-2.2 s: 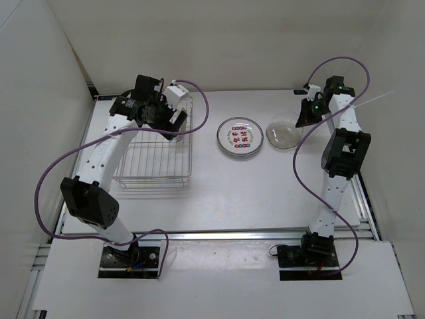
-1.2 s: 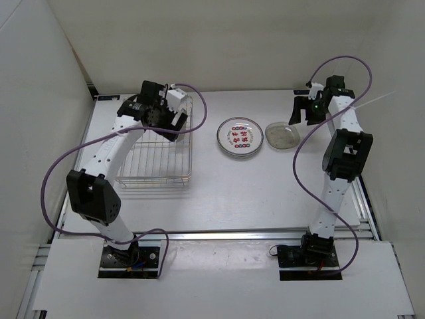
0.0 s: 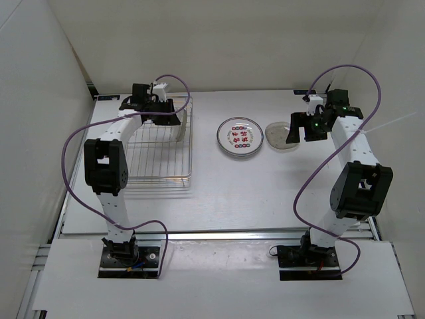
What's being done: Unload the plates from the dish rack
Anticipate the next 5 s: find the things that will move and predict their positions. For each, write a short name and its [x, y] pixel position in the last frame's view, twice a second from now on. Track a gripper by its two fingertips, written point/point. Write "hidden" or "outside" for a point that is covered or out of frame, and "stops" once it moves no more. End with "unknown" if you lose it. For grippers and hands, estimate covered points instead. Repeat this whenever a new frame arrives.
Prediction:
clear glass plate: [176, 126] [175, 123] [181, 131] [199, 165] [225, 155] [240, 143] [261, 128] [283, 120] [280, 127] [281, 131] [281, 135]
robot's left gripper: [174, 123]/[181, 123] [181, 122]/[181, 122] [171, 102]/[171, 102] [193, 181]/[193, 181] [220, 173]/[220, 173] [229, 171]/[226, 174] [191, 113]/[192, 137] [140, 102]/[159, 118] [155, 116]/[173, 128] [157, 121]/[175, 133] [158, 124]/[176, 136]
robot's right gripper: [287, 142]/[306, 140] [287, 142]/[305, 141] [288, 138]/[307, 136] [263, 124]/[279, 113] [241, 152]/[251, 138] [244, 144]/[244, 144] [291, 113]/[291, 113] [294, 117]/[294, 117] [292, 126]/[292, 126] [293, 128]/[293, 128] [292, 127]/[302, 127]

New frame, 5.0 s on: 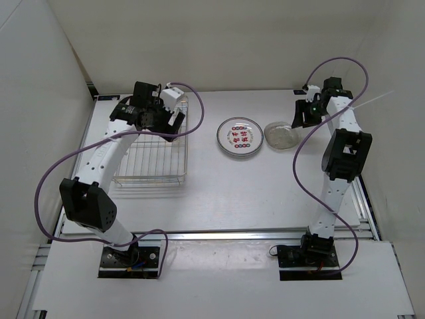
smoky glass plate: [177, 124] [177, 124] [177, 124] [177, 124] [177, 123] hidden [225, 154] [237, 148] [238, 148] [272, 130] [292, 119]
robot's left gripper: [158, 124]/[176, 136] [160, 125]/[179, 132] [173, 121]/[186, 123] [180, 122]/[183, 123] [182, 120]/[183, 120] [205, 127]/[205, 128] [220, 168]/[220, 168] [233, 164]/[233, 165] [238, 159]/[227, 172] [146, 73]/[162, 95] [130, 103]/[152, 116]
robot's right gripper: [292, 127]/[302, 127] [292, 121]/[310, 121] [292, 124]/[311, 122] [284, 127]/[303, 124] [284, 127]/[302, 124] [284, 115]/[301, 112] [248, 143]/[259, 130] [245, 149]/[250, 141] [249, 142]/[249, 141] [309, 121]/[309, 121] [304, 120]/[304, 120]

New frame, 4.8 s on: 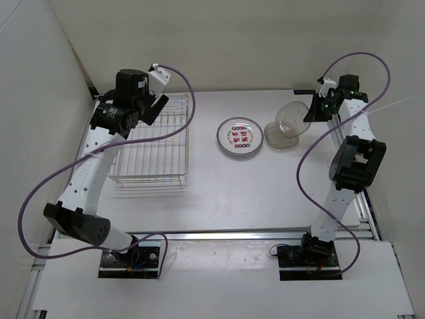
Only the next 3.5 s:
smoky glass plate: [293, 119] [290, 121] [287, 124] [284, 127] [282, 133] stops
robot's left gripper: [127, 95]/[149, 110] [136, 103]/[158, 116] [136, 103]/[158, 116] [136, 103]/[158, 116] [137, 104]/[159, 116] [136, 107]/[158, 119] [113, 117]/[137, 120] unknown
robot's right gripper: [306, 121]/[306, 121] [301, 124]/[302, 124] [300, 126]/[300, 126] [296, 128]/[296, 128] [291, 130]/[302, 131] [297, 117]/[316, 118] [325, 124]/[347, 128] unknown

